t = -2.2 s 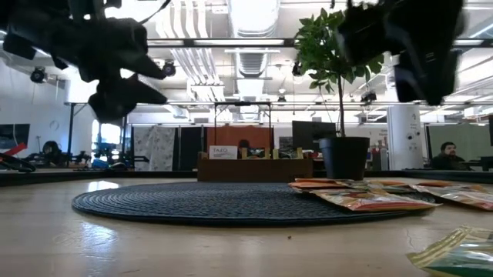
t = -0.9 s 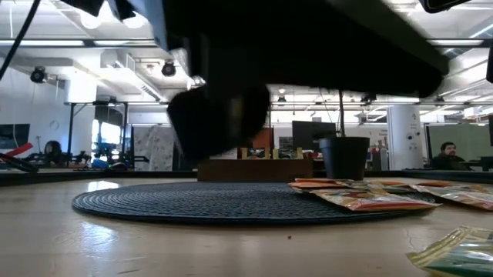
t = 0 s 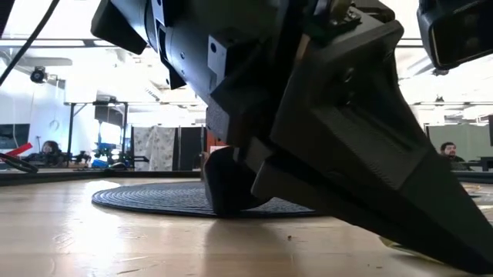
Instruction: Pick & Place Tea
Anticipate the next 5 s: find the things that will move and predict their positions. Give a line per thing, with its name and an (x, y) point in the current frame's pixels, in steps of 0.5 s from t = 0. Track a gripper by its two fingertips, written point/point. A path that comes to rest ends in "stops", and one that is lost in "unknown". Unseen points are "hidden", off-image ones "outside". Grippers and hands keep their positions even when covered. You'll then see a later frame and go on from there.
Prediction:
green tea packet: (441, 245) (447, 233) (454, 220) (436, 199) (379, 163) (323, 127) (290, 115) (291, 140) (292, 152) (292, 155) (292, 157)
robot's left gripper: (460, 263)/(460, 263) (446, 266)/(446, 265) (444, 251)/(444, 251) (428, 197)/(428, 197) (270, 5)/(270, 5) (181, 43)/(181, 43) (163, 71)/(163, 71) (166, 75)/(166, 75) (167, 79)/(167, 79) stops
robot's right gripper: outside outside outside outside (390, 65)/(390, 65) (302, 75)/(302, 75) (290, 109)/(290, 109) (294, 133)/(294, 133) (295, 142)/(295, 142) (295, 150)/(295, 150) (297, 147)/(294, 145)

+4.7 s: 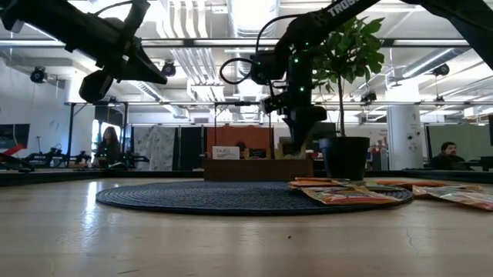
green tea packet: (373, 186) (373, 186) (373, 186) (373, 186) (373, 186) (373, 186) (376, 183) (377, 181) (376, 181) (375, 183) (331, 147)
robot's left gripper: (166, 80)/(166, 80) (167, 80)/(167, 80) (175, 90)/(175, 90) (231, 84)/(231, 84) (338, 108)/(338, 108) (374, 155)/(374, 155) (363, 183)/(363, 183) (361, 188)/(361, 188) (360, 189)/(360, 189) (358, 190)/(358, 190) (338, 132)/(338, 132)
robot's right gripper: (296, 150)/(295, 149) (295, 131)/(292, 128) (320, 117)/(321, 123) (366, 140)/(371, 147) (381, 156)/(388, 161) (388, 166)/(393, 171) (371, 166)/(376, 172) (359, 169)/(363, 176) (365, 171)/(365, 172) (371, 183)/(372, 184) (342, 142)/(342, 142)

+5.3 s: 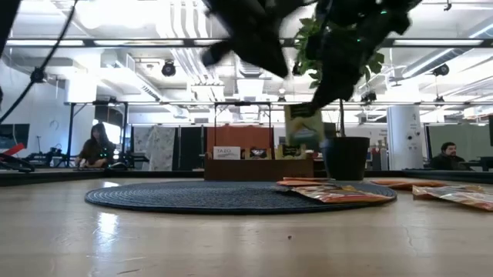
green tea packet: (304, 125) (277, 132) (278, 139) (291, 151) (291, 150) (286, 145) (286, 148) (290, 154) (293, 159) stops
robot's left gripper: (285, 73)/(285, 73) (202, 61)/(202, 61) (181, 73)/(181, 73) (180, 75)/(180, 75) (180, 76)/(181, 76) (181, 76)/(181, 76) stops
robot's right gripper: (310, 111)/(310, 111) (268, 119)/(268, 119) (283, 125)/(283, 125) (293, 136)/(293, 136) (285, 135)/(285, 135) (281, 131)/(281, 131) (283, 133)/(283, 133) (288, 144)/(288, 144) (302, 154)/(302, 154) (306, 148)/(308, 145) (294, 118)/(294, 119)

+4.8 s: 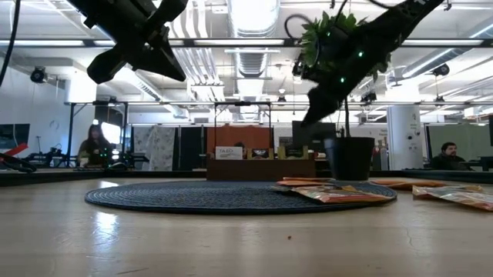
robot's left gripper: (184, 77)/(184, 77) (191, 83)/(191, 83) (253, 140)/(253, 140) (282, 132)/(282, 132) (409, 107)/(409, 107) outside outside outside outside outside outside
robot's right gripper: (300, 128)/(302, 127) (315, 124)/(312, 128) (381, 152)/(377, 161) outside outside outside outside outside outside outside outside

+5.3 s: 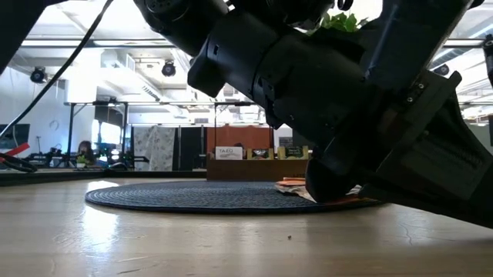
green tea packet: hidden hidden (468, 75) (374, 3) hidden hidden hidden hidden hidden hidden hidden
robot's left gripper: outside outside (373, 44)/(373, 43) outside outside outside outside outside outside outside outside

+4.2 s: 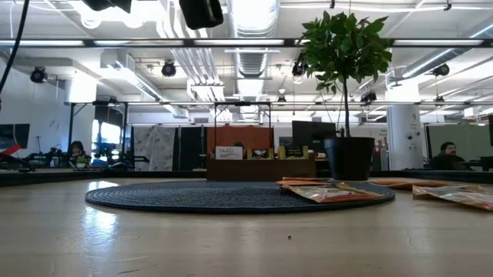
green tea packet: hidden hidden (273, 1) (296, 2) (324, 3) (323, 22) (306, 84) (295, 131) (296, 146) stops
robot's left gripper: outside outside outside outside outside (287, 23)/(297, 12) (226, 66)/(241, 55) (193, 69)/(206, 59) (158, 82)/(168, 70) (150, 90)/(160, 79) (150, 92)/(160, 81)
robot's right gripper: outside outside outside outside outside (325, 10)/(325, 11) (296, 67)/(296, 67) (300, 129)/(300, 129) (296, 141)/(296, 141) (302, 141)/(302, 141) (303, 142)/(303, 142)

